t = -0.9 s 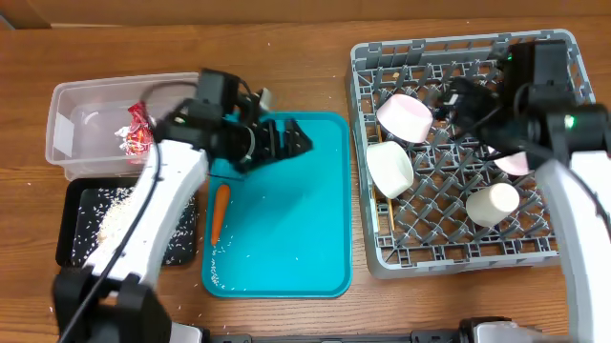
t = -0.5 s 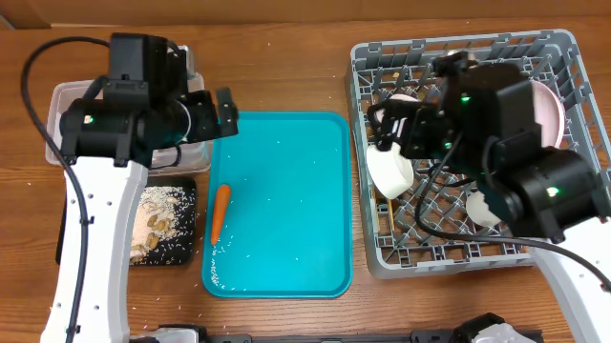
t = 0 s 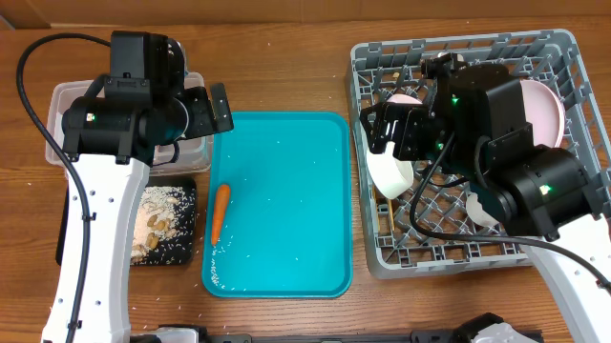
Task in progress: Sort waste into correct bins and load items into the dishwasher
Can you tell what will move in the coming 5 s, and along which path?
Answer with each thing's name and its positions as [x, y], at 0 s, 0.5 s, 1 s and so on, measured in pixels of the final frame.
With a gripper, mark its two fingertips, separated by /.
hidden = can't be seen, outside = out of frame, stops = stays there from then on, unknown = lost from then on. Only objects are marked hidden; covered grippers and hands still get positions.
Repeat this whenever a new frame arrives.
left gripper: [219, 84]/[178, 84] [219, 83]/[178, 84] [219, 83]/[178, 84] [219, 83]/[178, 84] [219, 83]/[178, 84] [223, 85]/[182, 86] [236, 90]/[192, 90] [254, 102]/[205, 102] [234, 144]/[177, 143] [230, 198]/[172, 192] [239, 204]/[186, 199]
right gripper: [362, 113]/[395, 109] [357, 118]/[391, 111] [410, 120]/[463, 111] [443, 186]/[497, 182] [440, 191]/[493, 187] stops

